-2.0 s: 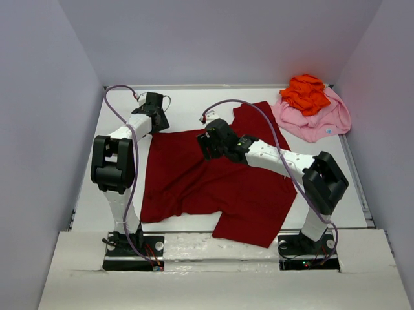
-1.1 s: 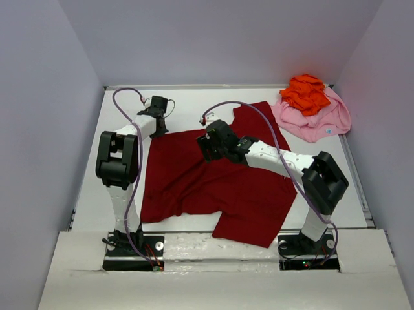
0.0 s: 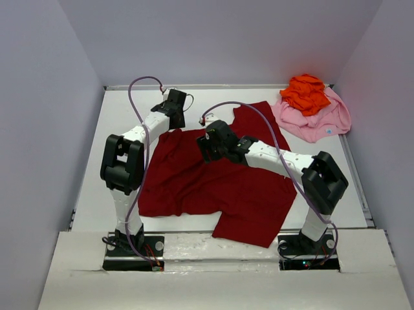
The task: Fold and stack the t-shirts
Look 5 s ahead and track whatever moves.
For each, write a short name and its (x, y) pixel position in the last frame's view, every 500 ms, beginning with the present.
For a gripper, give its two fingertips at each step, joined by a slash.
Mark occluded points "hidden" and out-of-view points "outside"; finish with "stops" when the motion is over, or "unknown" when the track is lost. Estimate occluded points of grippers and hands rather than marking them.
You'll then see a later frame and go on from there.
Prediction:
left gripper: (170, 129)/(183, 127) (160, 127)/(173, 124) (165, 137)/(179, 135) (165, 138)/(174, 136) (166, 131)/(168, 131) (160, 131)/(163, 130) (163, 136)/(169, 134) (164, 136)/(169, 135) (171, 161)/(174, 159) (174, 156)/(178, 154) (176, 150)/(181, 148)

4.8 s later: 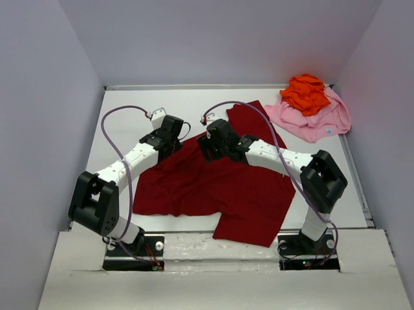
left gripper: (175, 149)/(179, 147) (176, 154)/(185, 150) (174, 162)/(179, 160) (176, 161)/(179, 160) (173, 156)/(176, 155) (170, 152)/(172, 151) stops
right gripper: (208, 161)/(198, 139) (207, 161)/(197, 139) (207, 161)/(197, 139) (207, 161)/(197, 139) (216, 152)/(209, 129) (220, 134)/(216, 110) (226, 116)/(224, 93) (239, 106)/(237, 85) (244, 103)/(243, 83) (243, 104)/(243, 84) (243, 106)/(244, 86)

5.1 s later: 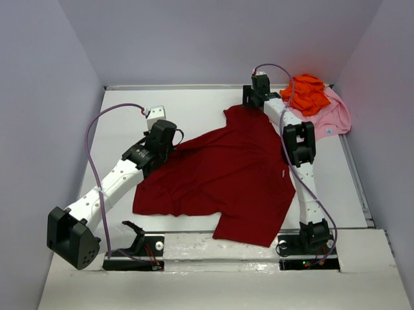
dark red t-shirt: (221, 176) (221, 176) (221, 176) (220, 170) (212, 161) (210, 154) (227, 140) (213, 133) (213, 117) (242, 127) (225, 130)
left gripper: (170, 152)/(173, 150) (170, 152)/(173, 150) (170, 152)/(173, 150) (163, 134)/(166, 133) (123, 114)/(126, 112) (95, 97)/(98, 95) (88, 62)/(92, 61) (129, 55)/(132, 54) (136, 70)/(139, 69) (97, 102)/(101, 100) (91, 48)/(94, 47)
right gripper: (243, 106)/(244, 87) (254, 107)/(253, 103) (257, 114)/(256, 112) (266, 102)/(265, 99) (292, 94)/(291, 91) (326, 91)/(325, 87) (365, 65)/(365, 61) (305, 46)/(306, 42) (304, 54)/(304, 50) (359, 85)/(359, 82) (340, 24)/(341, 20)

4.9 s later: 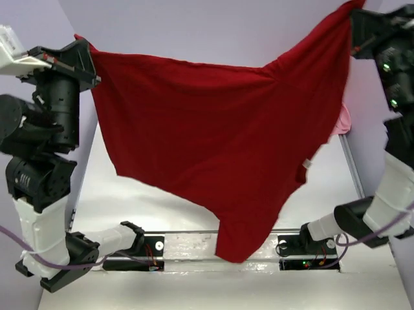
dark red t-shirt: (226, 127) (218, 143) (212, 150) (212, 155) (212, 160) (212, 162) (211, 163) (211, 163) (211, 163) (211, 163) (211, 158)
left gripper: (82, 41)/(85, 39) (128, 79)/(131, 78) (149, 99)/(152, 99) (150, 109)/(153, 108) (151, 118)/(154, 117) (146, 126)/(149, 125) (136, 134)/(148, 126) (135, 127)/(148, 118) (134, 122)/(148, 112) (139, 122)/(153, 110) (142, 121)/(155, 109)
right gripper: (353, 14)/(353, 10) (291, 63)/(291, 60) (260, 91)/(259, 88) (263, 103)/(263, 100) (266, 115)/(266, 112) (269, 125)/(269, 122) (268, 133)/(269, 125) (264, 138)/(265, 121) (257, 141)/(259, 118) (248, 148)/(249, 126) (242, 145)/(242, 125)

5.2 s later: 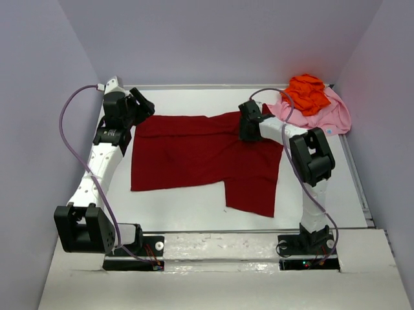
dark red t-shirt: (212, 156) (215, 144) stops
left gripper: (142, 120)/(155, 108) (140, 120)/(153, 108) (149, 130)/(162, 118) (165, 162)/(177, 152) (160, 176)/(173, 165) (162, 176)/(174, 166) (163, 177)/(175, 167) (162, 179)/(175, 169) stops
right gripper: (240, 139)/(241, 121) (241, 126)/(241, 110) (254, 115)/(256, 89) (257, 172)/(259, 151) (266, 176)/(272, 161) (275, 185)/(272, 171) (284, 193)/(273, 180) (285, 195)/(270, 184) (284, 193)/(269, 185) (284, 194)/(270, 187) (286, 199)/(267, 188)

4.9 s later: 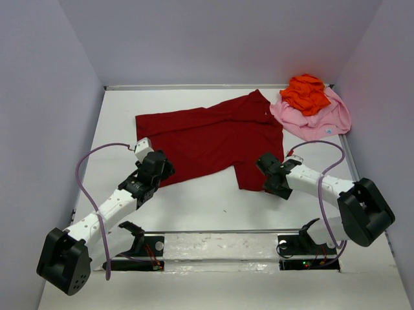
right gripper: (286, 199)/(267, 188) (285, 197)/(268, 187) (286, 194)/(272, 188) (286, 195)/(272, 189) (284, 196)/(270, 190) (284, 196)/(269, 190) (283, 196)/(268, 190) (282, 194)/(265, 187) (280, 192)/(263, 185) (278, 191)/(265, 185) (275, 192)/(262, 185)

